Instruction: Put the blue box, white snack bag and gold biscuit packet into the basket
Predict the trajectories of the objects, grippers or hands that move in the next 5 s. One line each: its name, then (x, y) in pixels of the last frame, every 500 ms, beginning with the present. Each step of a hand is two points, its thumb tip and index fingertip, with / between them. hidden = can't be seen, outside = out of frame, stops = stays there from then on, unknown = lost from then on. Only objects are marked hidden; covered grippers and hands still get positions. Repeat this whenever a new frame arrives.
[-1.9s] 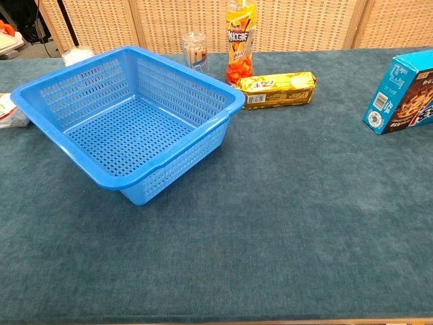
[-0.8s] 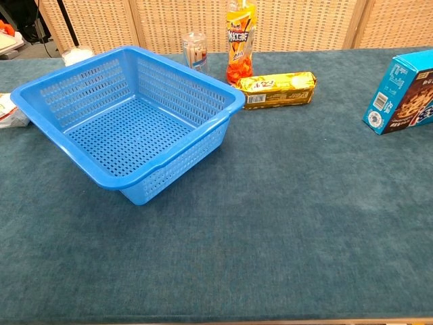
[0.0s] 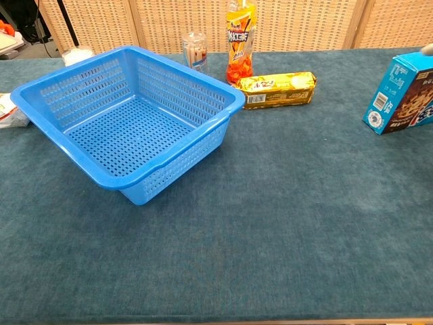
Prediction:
blue cookie box: (409, 91) (409, 91) (409, 91) (409, 91) (409, 93) (407, 99) (396, 85) (382, 67) (340, 58) (288, 37) (230, 34)
right robot hand: (432, 118)/(421, 51) (409, 108)/(367, 44) (418, 104)/(377, 44) (428, 107)/(386, 49) (428, 100)/(408, 61) (426, 108)/(405, 66) (414, 96)/(390, 51) (398, 79)/(373, 32) (343, 69)/(320, 24) (295, 45)/(273, 3) (240, 39)/(223, 0)

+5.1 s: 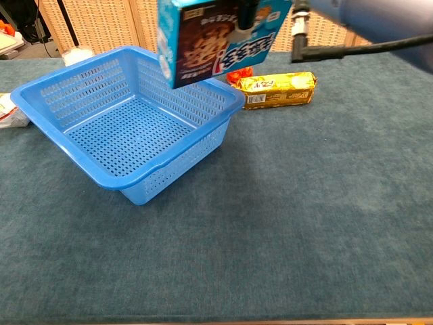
blue cookie box: (219, 35) (200, 51) (184, 82) (141, 123) stops
right robot hand: (229, 38)/(213, 0) (212, 62)/(183, 8) (224, 73)/(184, 16) (252, 62)/(206, 4) (346, 74)/(306, 12) (432, 135)/(432, 62) outside outside outside outside outside

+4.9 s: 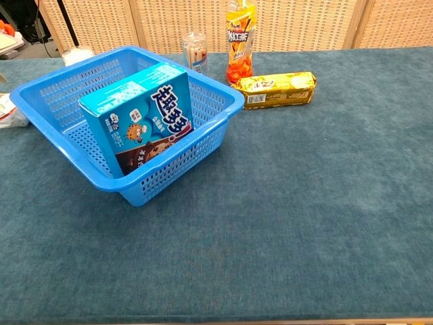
white snack bag: (9, 110) (9, 122) (8, 108) (7, 83) hidden (55, 37) (79, 54) (98, 121) (101, 137) stops
left robot hand: (0, 125)/(5, 81) (0, 131)/(10, 100) (0, 116)/(10, 100) outside outside (28, 20)/(58, 16) (55, 38)/(81, 34) (64, 90)/(96, 41) (17, 132)/(47, 63) outside outside

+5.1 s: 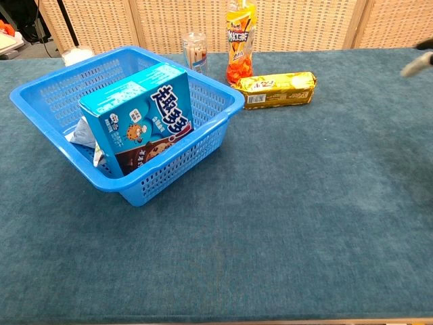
gold biscuit packet: (275, 90) (275, 90) (275, 90) (275, 90) (275, 91) (277, 94) (285, 98) (291, 89) (282, 58) (256, 19) (186, 17)
right robot hand: (432, 132)/(402, 74) (347, 107)/(317, 62) (308, 106)/(281, 69) (294, 110)/(270, 75) (292, 115)/(268, 79) (294, 115)/(273, 82) (297, 110)/(281, 84) (301, 98)/(286, 74) (293, 68)/(277, 42) (273, 28)/(254, 0) (210, 24)/(179, 0)

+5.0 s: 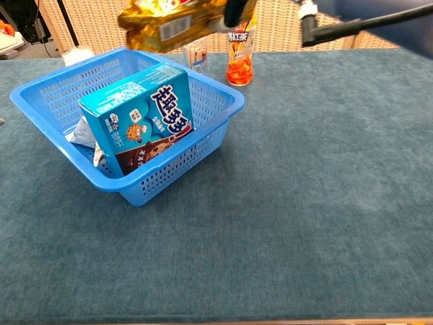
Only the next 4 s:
blue cookie box: (138, 123) (138, 123) (135, 125) (135, 126) (133, 124) (141, 123) (147, 120) stops
gold biscuit packet: (186, 17) (140, 58) (131, 62) (122, 66) (112, 64) (131, 116) stops
right robot hand: (210, 24)/(179, 0) (165, 68)/(136, 28) (154, 74)/(125, 34) (148, 79)/(115, 35) (145, 74)/(93, 30) (156, 74)/(101, 18) (229, 55)/(186, 0) (363, 70)/(333, 0) outside

